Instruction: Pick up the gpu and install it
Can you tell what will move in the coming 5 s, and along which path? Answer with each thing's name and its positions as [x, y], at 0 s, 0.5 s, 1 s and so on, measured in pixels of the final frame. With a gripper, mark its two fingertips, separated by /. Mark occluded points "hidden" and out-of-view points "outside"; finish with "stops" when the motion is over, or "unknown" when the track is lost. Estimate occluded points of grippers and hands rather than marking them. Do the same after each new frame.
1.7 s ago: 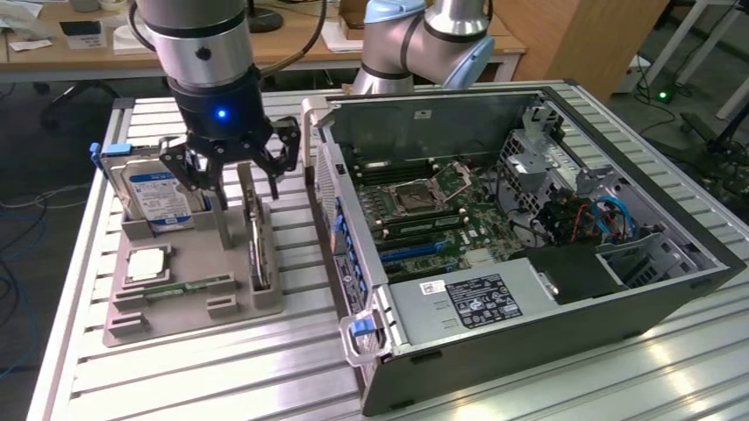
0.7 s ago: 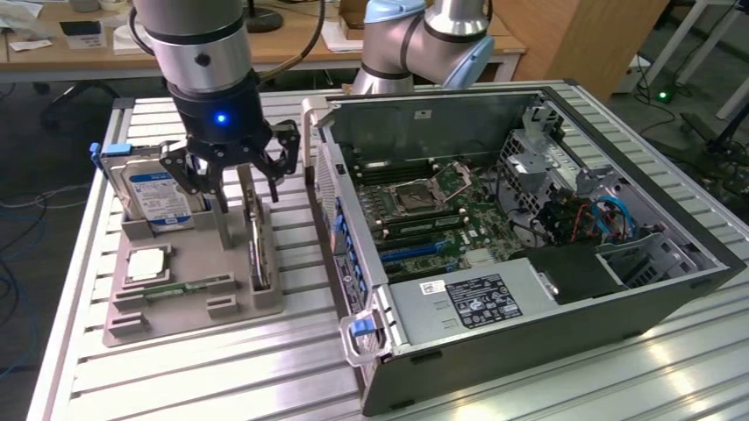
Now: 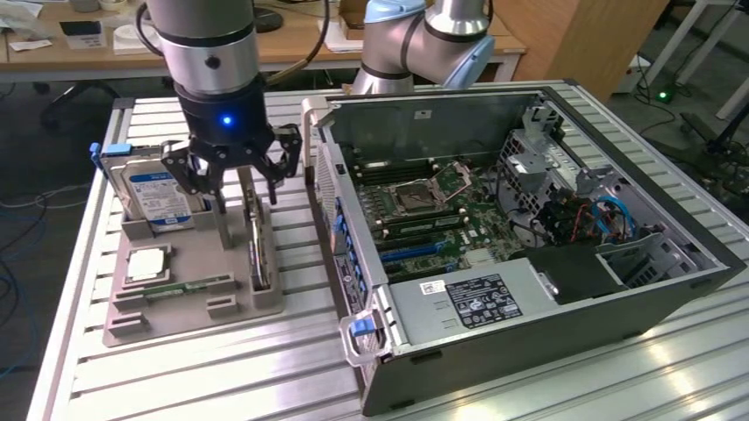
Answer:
gripper: [270, 202]/[224, 210] [272, 206]/[227, 215] [271, 211]/[226, 219] [271, 215]/[226, 223] [271, 219]/[227, 227] [272, 224]/[229, 231] [272, 228]/[229, 236] [273, 232]/[230, 240] [273, 236]/[232, 244] [274, 240]/[232, 248] [274, 242]/[233, 250]

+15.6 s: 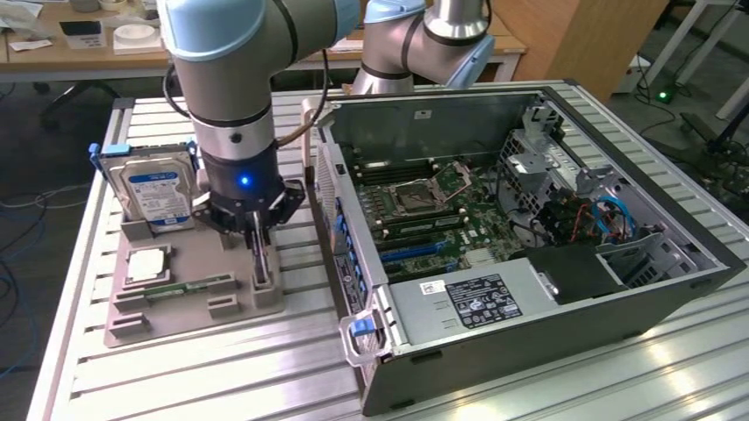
graphics card: [258, 230] [257, 226] [256, 222] [255, 218] [255, 216] [254, 214] [254, 211] [253, 207] [251, 200] [250, 191] [248, 182]
gripper: [264, 242]/[250, 244] [264, 238]/[250, 240] [263, 233]/[249, 236] [262, 228]/[248, 231] [262, 223]/[247, 226] [262, 225]/[247, 227] [262, 225]/[247, 227] [261, 218]/[246, 221] [259, 210]/[244, 212] [258, 200]/[242, 202] [257, 190]/[240, 193]

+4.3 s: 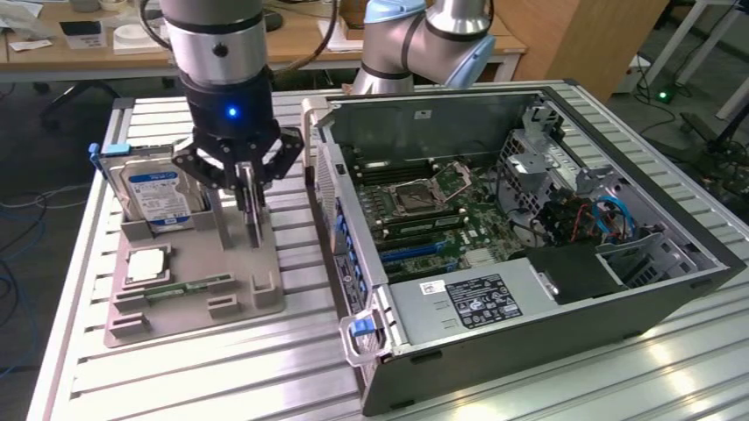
graphics card: [250, 194] [249, 185] [247, 176] [246, 166] [244, 155] [242, 147] [240, 140] [239, 133] [237, 126] [236, 119] [235, 112]
gripper: [259, 203]/[243, 206] [257, 194]/[241, 197] [256, 184]/[239, 186] [254, 173]/[237, 175] [252, 162]/[235, 164] [251, 149]/[233, 151] [249, 136]/[230, 138] [248, 132]/[229, 134] [248, 132]/[229, 134] [248, 131]/[229, 133] [247, 125]/[228, 127]

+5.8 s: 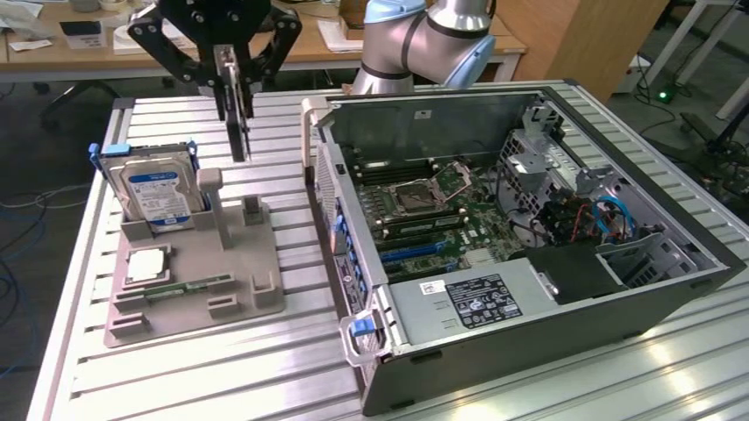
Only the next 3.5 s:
graphics card: [233, 102] [232, 94] [232, 87] [238, 85] [244, 84] [250, 83] [258, 82] [274, 80]
gripper: [246, 114]/[226, 116] [245, 108]/[225, 109] [245, 101]/[225, 103] [245, 99]/[225, 100] [246, 99]/[225, 100] [255, 98]/[235, 100] [269, 97]/[250, 99] [283, 96]/[263, 98]

